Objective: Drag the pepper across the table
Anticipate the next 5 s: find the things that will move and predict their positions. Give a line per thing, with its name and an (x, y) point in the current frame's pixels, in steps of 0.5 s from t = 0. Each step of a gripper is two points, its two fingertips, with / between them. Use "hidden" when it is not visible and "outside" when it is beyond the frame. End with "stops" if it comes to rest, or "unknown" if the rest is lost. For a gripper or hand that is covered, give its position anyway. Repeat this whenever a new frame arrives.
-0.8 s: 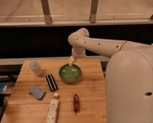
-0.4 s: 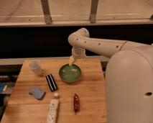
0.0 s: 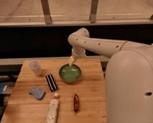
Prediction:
robot's right gripper: (70, 66)/(84, 59) (70, 66)/(84, 59) (70, 66)/(84, 59) (70, 66)/(84, 59) (72, 70)/(86, 64) (73, 78)/(88, 72) (70, 85)/(85, 79) (70, 91)/(86, 86) (71, 94)/(86, 90) (71, 95)/(86, 90) (72, 98)/(87, 93)

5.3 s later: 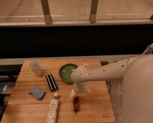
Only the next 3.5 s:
red chili pepper: (76, 103) (77, 103) (77, 103) (77, 104) (76, 104) (81, 100) (90, 98) (97, 95)
robot's right gripper: (71, 99)/(87, 94) (68, 101)/(83, 96) (68, 104)/(79, 99) (73, 103)/(75, 102) (75, 102)/(76, 101) (79, 96)/(80, 96) (90, 95)/(91, 95) (96, 92)/(97, 92)

